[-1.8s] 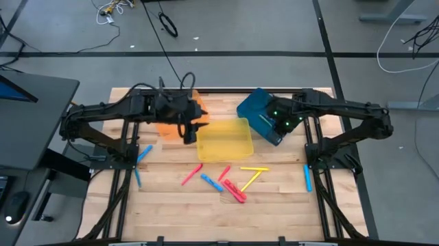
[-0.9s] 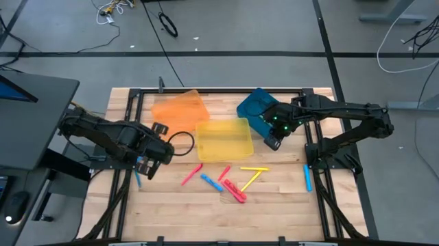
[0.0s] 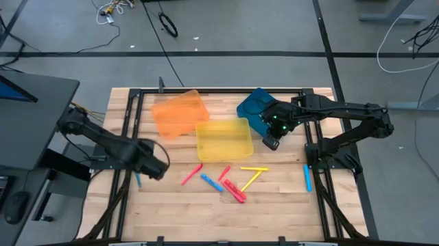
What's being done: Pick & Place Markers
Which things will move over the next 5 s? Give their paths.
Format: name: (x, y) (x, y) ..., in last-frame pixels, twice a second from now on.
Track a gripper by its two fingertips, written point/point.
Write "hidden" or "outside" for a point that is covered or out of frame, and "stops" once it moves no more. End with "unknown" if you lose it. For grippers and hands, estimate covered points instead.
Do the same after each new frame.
robot's left gripper: (143, 168)/(144, 169) (137, 177)/(145, 177) (135, 178)/(144, 177) (143, 172)/(151, 174) (144, 172)/(153, 172) (150, 180)/(159, 181) (132, 176)/(141, 175) (136, 180)/(145, 179) (137, 178)/(145, 177) stops
robot's right gripper: (265, 138)/(266, 136) (264, 137)/(264, 136) (261, 137)/(262, 135) (261, 137)/(262, 135) (260, 136)/(260, 135) (259, 136)/(260, 135) (259, 136)/(260, 135) (258, 136)/(259, 134) stops

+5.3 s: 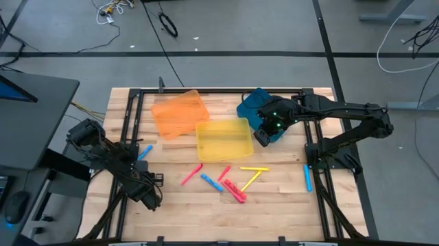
thin blue marker: hidden hidden hidden (156, 163) (171, 132) (190, 110) (203, 101) (213, 98) (222, 94) stops
robot's left gripper: (141, 177)/(149, 177) (147, 178)/(148, 178) (151, 181)/(153, 181) (154, 165)/(156, 166) (171, 127)/(173, 127) (191, 109)/(193, 110) (206, 99)/(208, 101) (218, 96)/(219, 98) (224, 93)/(225, 95) stops
robot's right gripper: (254, 135)/(255, 134) (253, 135)/(254, 134) (253, 135)/(254, 134) (249, 134)/(250, 133) (246, 134)/(247, 133) (234, 121)/(235, 120) (228, 97)/(228, 93) (225, 95)/(225, 85) (225, 95)/(224, 85) (225, 92)/(225, 86) (225, 90)/(225, 88)

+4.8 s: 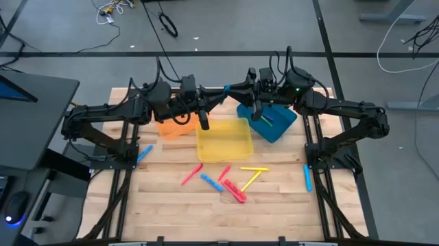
thin blue marker: (225, 93) (225, 93) (225, 92) (242, 90) (255, 87) (263, 83) (271, 79) (267, 89) (265, 101) (265, 115) (265, 120)
robot's left gripper: (226, 94)/(227, 96) (225, 92)/(226, 94) (224, 89)/(227, 95) (216, 87)/(220, 95) (191, 79)/(197, 87) (186, 78)/(192, 85) (186, 81)/(192, 87) (187, 82)/(193, 88) (192, 84)/(198, 91) stops
robot's right gripper: (225, 90)/(225, 88) (225, 90)/(225, 88) (225, 90)/(225, 89) (234, 85)/(234, 83) (265, 87)/(265, 85) (268, 81)/(269, 80) (272, 76)/(273, 75) (265, 82)/(266, 81) (262, 99)/(264, 98) (263, 115)/(264, 114) (260, 121)/(262, 120)

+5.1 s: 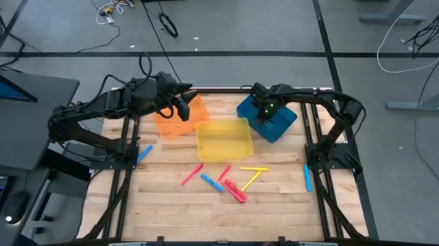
robot's left gripper: (192, 85)/(198, 92) (192, 85)/(198, 92) (192, 85)/(198, 92) (192, 85)/(198, 92) (192, 88)/(198, 94) (192, 88)/(198, 94) (192, 88)/(198, 95) (194, 95)/(199, 103) stops
robot's right gripper: (260, 122)/(262, 121) (260, 125)/(262, 122) (262, 127)/(266, 123) (263, 118)/(266, 114) (273, 129)/(275, 126) (279, 147)/(282, 144) (286, 160)/(289, 157) (298, 179)/(303, 177) (296, 188)/(308, 185) (300, 185)/(311, 183) (297, 185)/(304, 183)

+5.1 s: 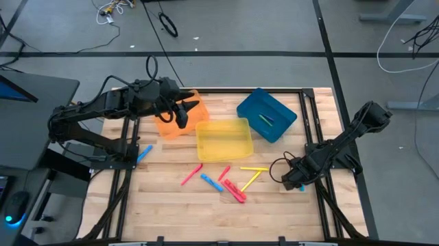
thick blue highlighter: (303, 178) (303, 177) (302, 180) hidden hidden hidden (227, 114) (211, 102) stops
robot's left gripper: (194, 94)/(199, 102) (194, 94)/(199, 102) (194, 94)/(199, 102) (195, 95)/(199, 102) (195, 98)/(200, 106) (196, 101)/(200, 108) (197, 103)/(200, 110) (201, 94)/(204, 101) (211, 94)/(213, 102) (213, 93)/(215, 101) (212, 94)/(213, 98)
robot's right gripper: (298, 185)/(302, 184) (300, 184)/(302, 184) (299, 187)/(301, 186) (305, 177)/(306, 175) (282, 159)/(284, 157) (257, 141)/(258, 138) (227, 119)/(227, 117) (210, 109)/(210, 107) (205, 106)/(205, 104) (206, 110)/(206, 107) (206, 110)/(206, 107)

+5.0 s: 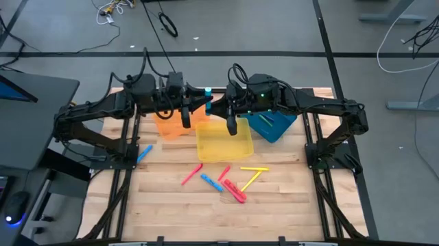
thick blue highlighter: (208, 101) (209, 105) (202, 104) (189, 101) (173, 98) (176, 96) (179, 104) (177, 110) (176, 114) stops
robot's left gripper: (212, 94)/(213, 98) (212, 97)/(213, 100) (209, 97)/(210, 100) (190, 98)/(192, 101) (178, 95)/(179, 98) (183, 93)/(184, 96) (187, 101)/(188, 103) (182, 110)/(183, 112) (181, 113)/(182, 115) (180, 112)/(182, 117) (177, 101)/(180, 107)
robot's right gripper: (206, 110)/(206, 107) (207, 115)/(207, 110) (227, 119)/(228, 108) (237, 115)/(240, 105) (234, 121)/(236, 112) (233, 122)/(236, 113) (233, 121)/(236, 112) stops

